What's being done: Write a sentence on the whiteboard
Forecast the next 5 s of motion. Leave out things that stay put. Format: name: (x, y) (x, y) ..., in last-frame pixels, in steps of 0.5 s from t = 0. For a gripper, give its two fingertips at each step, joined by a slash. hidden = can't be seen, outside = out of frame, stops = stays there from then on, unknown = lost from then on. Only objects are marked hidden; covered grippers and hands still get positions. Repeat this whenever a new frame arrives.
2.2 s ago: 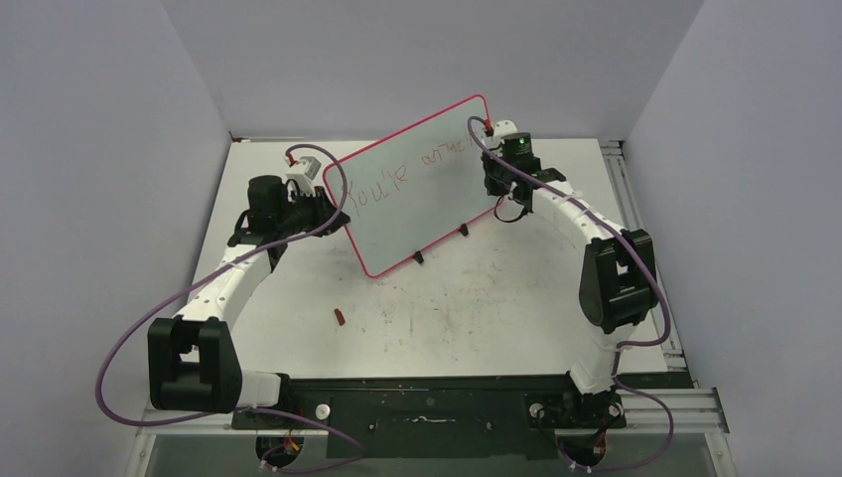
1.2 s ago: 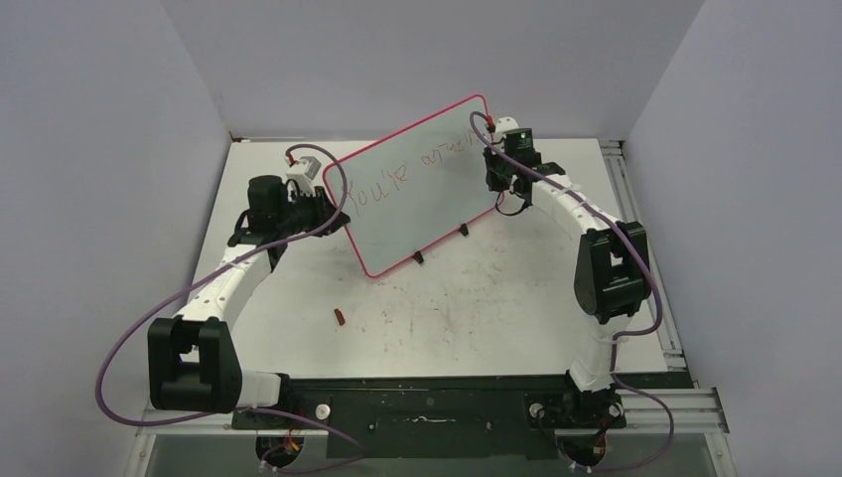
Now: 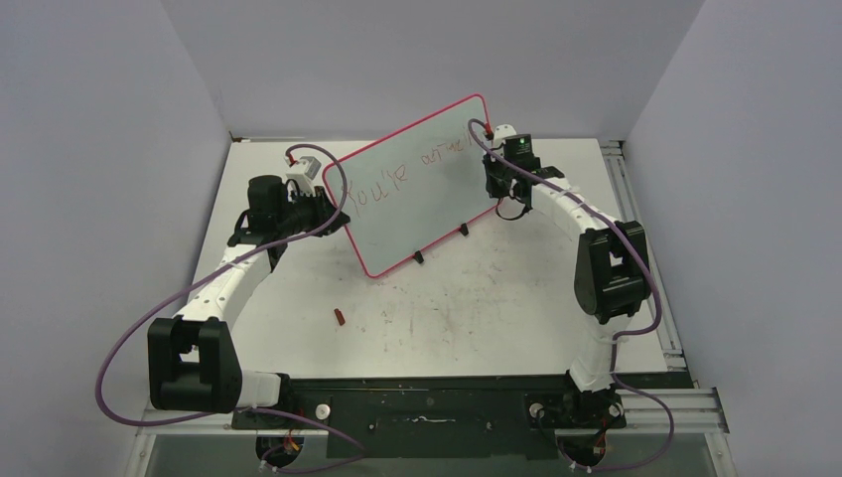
white marker pen: (489, 170) (491, 162) (490, 166) (489, 176) (490, 176) (480, 184) (439, 250) (436, 302) (431, 313) (440, 290) (438, 292)
robot's left gripper: (345, 217)/(349, 217) (345, 217)/(349, 217) (345, 217)/(349, 217) (346, 217)/(349, 218) (346, 218)/(349, 218) (319, 208)/(346, 212) (346, 227)/(374, 256) (411, 316)/(413, 354) (412, 326)/(412, 357) (420, 334)/(421, 340) (417, 334)/(418, 339)
robot's right gripper: (489, 188)/(493, 187) (490, 180)/(495, 179) (490, 182)/(494, 180) (491, 199)/(495, 198) (484, 200)/(489, 199) (489, 182)/(494, 181) (435, 291)/(438, 289) (427, 354)/(429, 352) (425, 370)/(427, 368) (434, 339)/(435, 337) (432, 315)/(441, 305)

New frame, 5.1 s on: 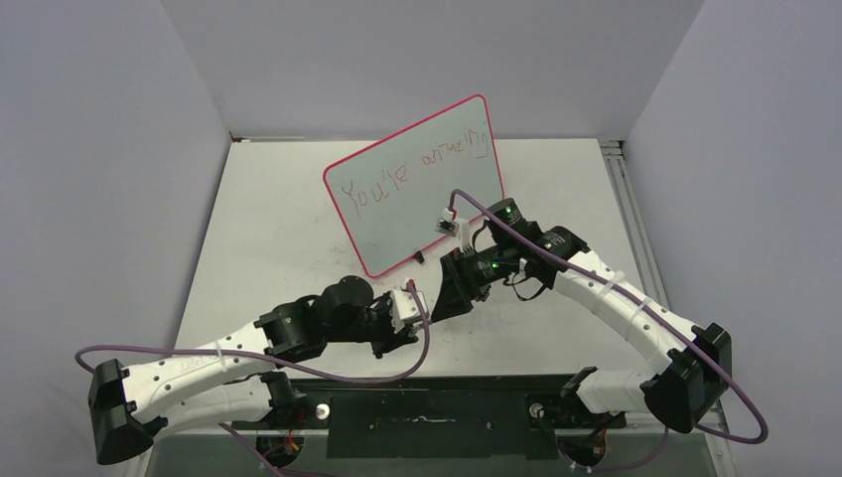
white marker pen: (438, 293) (435, 294) (432, 298) (432, 299) (467, 252) (458, 239) (432, 246) (417, 248) (412, 240) (407, 236) (407, 236)
robot's left gripper: (417, 333)/(418, 338) (418, 335)/(420, 340) (418, 335)/(419, 340) (403, 299)/(420, 334) (342, 231)/(378, 249) (305, 224)/(338, 229) (318, 225)/(341, 229) (339, 229)/(356, 232) (345, 228)/(354, 229) stops
robot's right gripper: (433, 318)/(442, 308) (427, 322)/(432, 315) (423, 329)/(426, 326) (436, 299)/(439, 296) (476, 254)/(480, 251) (462, 242)/(466, 240) (433, 255)/(437, 251) (421, 256)/(425, 253) (415, 245)/(419, 242) stops

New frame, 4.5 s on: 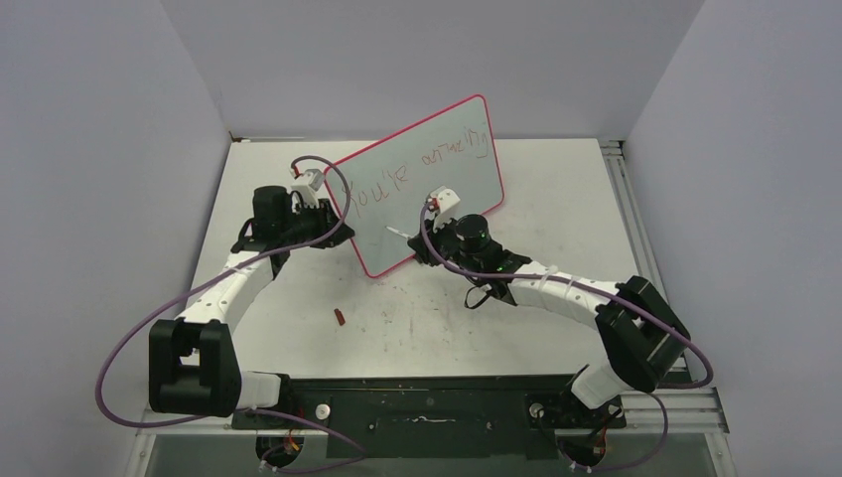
white marker pen: (407, 236) (407, 236) (409, 234) (409, 233) (409, 233) (411, 239) (413, 245) (415, 250) (419, 244) (423, 239) (426, 235)
robot's right gripper: (410, 241)/(414, 238) (411, 240)/(416, 237) (414, 238)/(419, 235) (414, 232)/(419, 229) (412, 236)/(416, 233) (412, 238)/(416, 235) (412, 244)/(416, 241) (417, 252)/(421, 249) (418, 251)/(423, 248) (423, 240)/(428, 236) (429, 237)/(434, 234)

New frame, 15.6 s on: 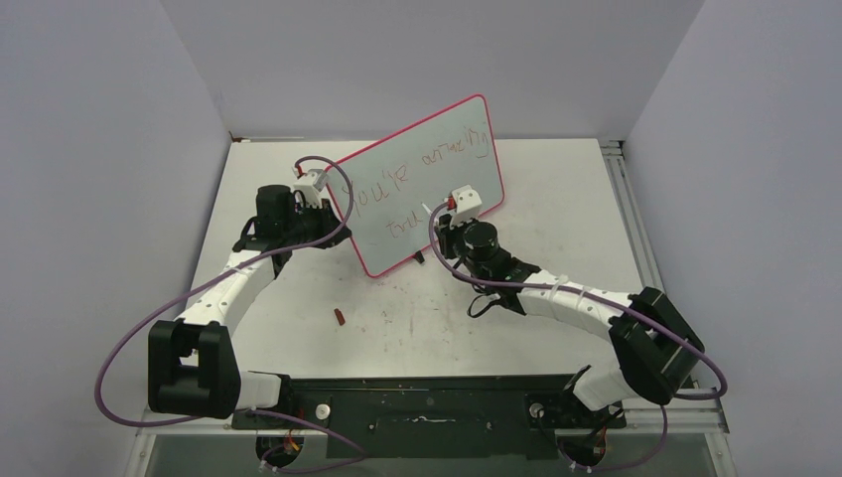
white marker pen: (437, 221) (433, 220) (438, 237) (443, 228) (441, 227) (441, 232) (445, 230) (449, 228) (451, 231) (449, 238) (448, 245)
robot's right gripper: (438, 226)/(443, 224) (435, 224)/(440, 222) (440, 240)/(445, 238) (445, 234)/(450, 232) (442, 232)/(447, 230) (442, 235)/(447, 233) (447, 245)/(452, 243) (453, 231)/(458, 229) (451, 229)/(457, 228) (448, 238)/(453, 236) (441, 260)/(446, 258)

